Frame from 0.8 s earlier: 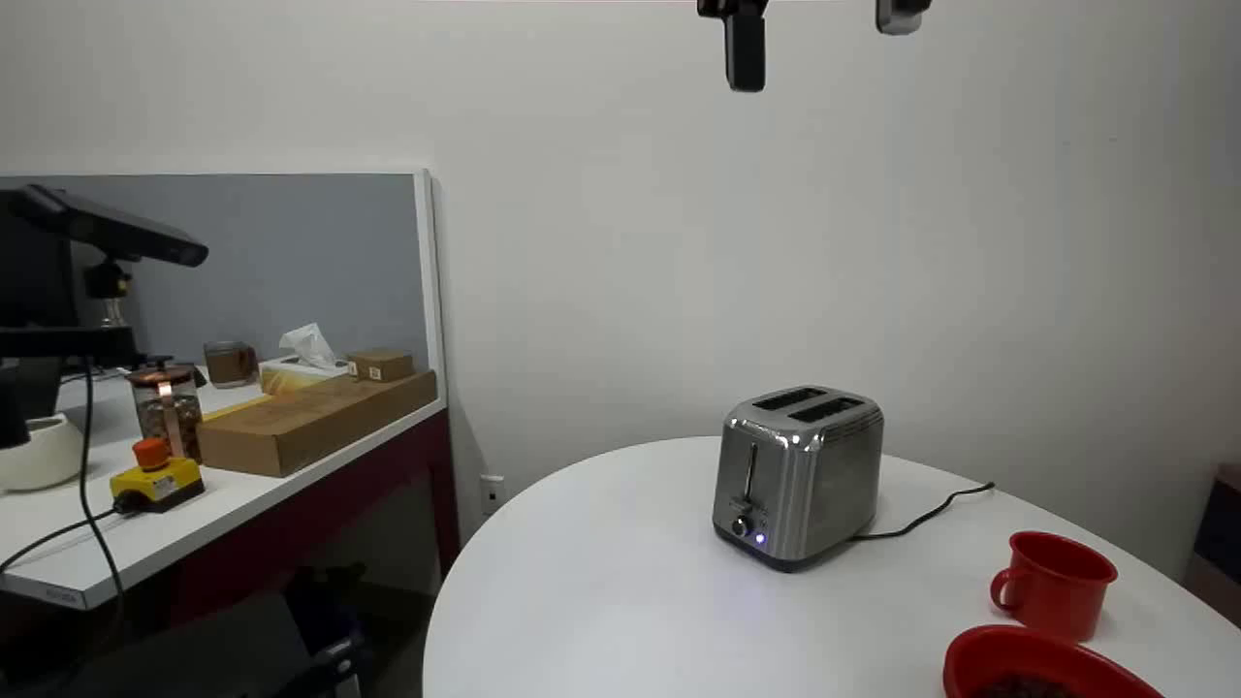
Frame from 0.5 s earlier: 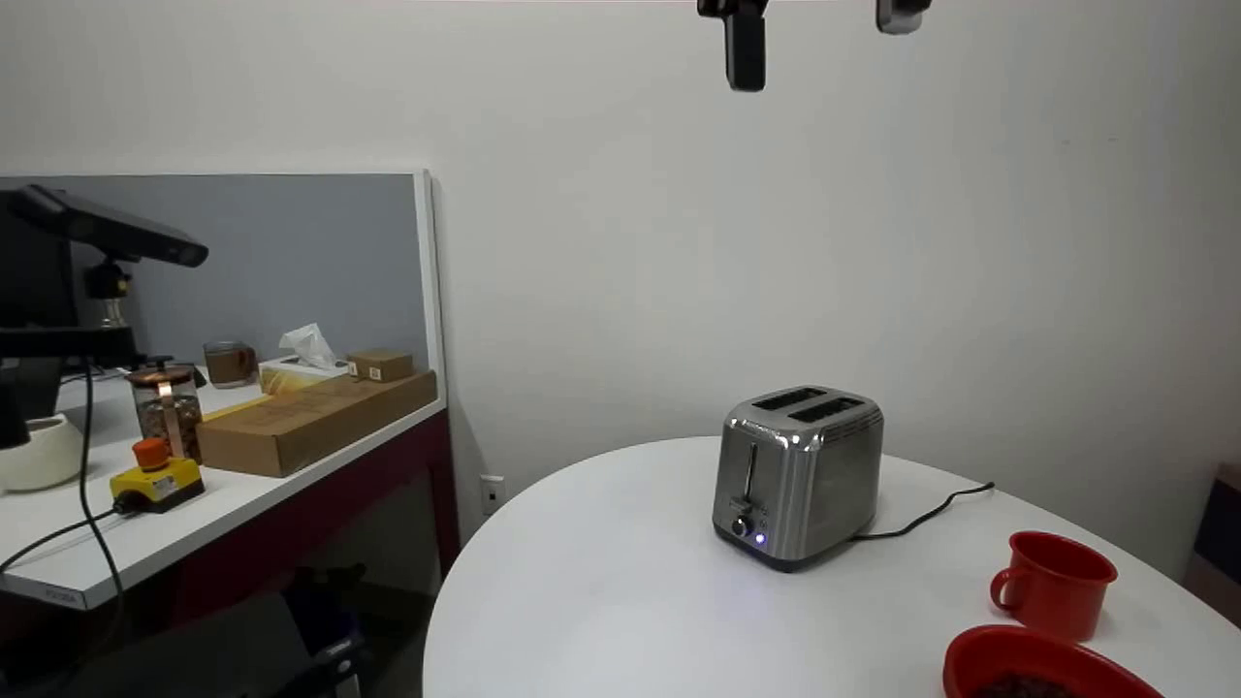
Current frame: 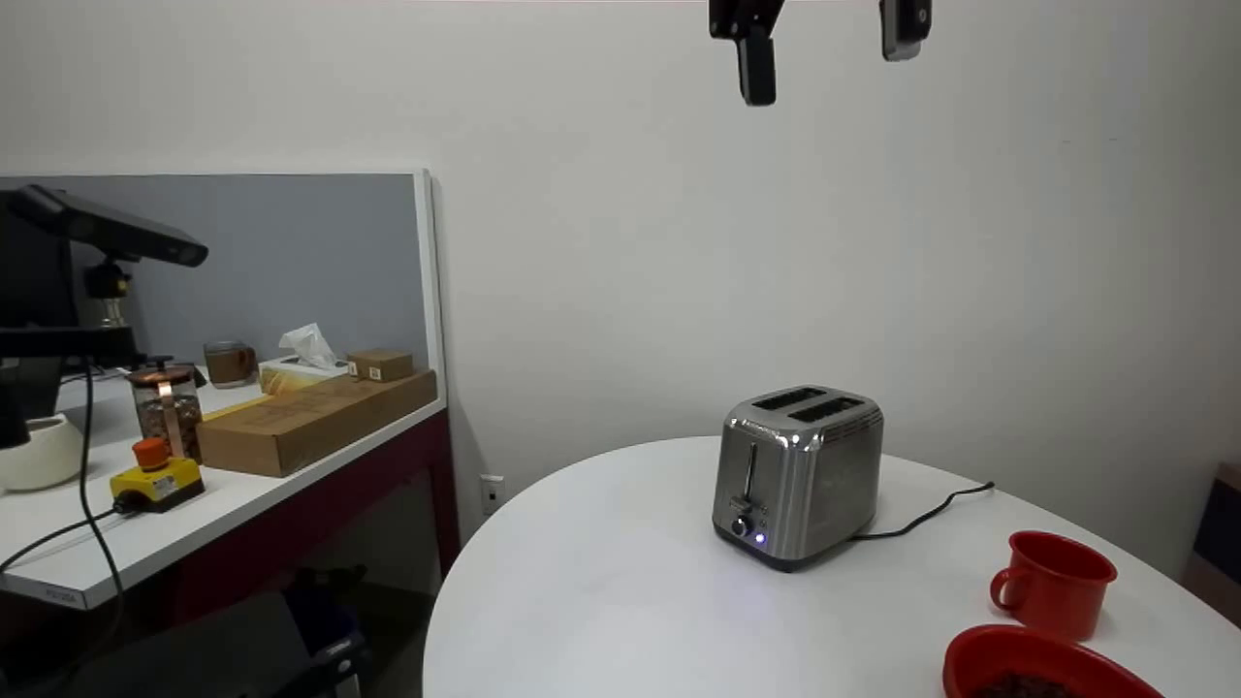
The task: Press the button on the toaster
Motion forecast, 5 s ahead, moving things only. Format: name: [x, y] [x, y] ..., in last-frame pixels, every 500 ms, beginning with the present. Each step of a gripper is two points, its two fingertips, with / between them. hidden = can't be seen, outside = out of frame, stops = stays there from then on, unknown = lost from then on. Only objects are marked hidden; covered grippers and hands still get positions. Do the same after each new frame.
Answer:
black two-finger robot gripper: [760, 103]/[900, 58] [742, 281]/[849, 276] [755, 387]/[850, 394] [769, 483]/[853, 499] [750, 517]/[827, 534] [736, 547]/[807, 564] [748, 549]/[818, 565] [748, 552]/[817, 567] [753, 550]/[820, 564] [753, 549]/[820, 564] [728, 578]/[794, 598]

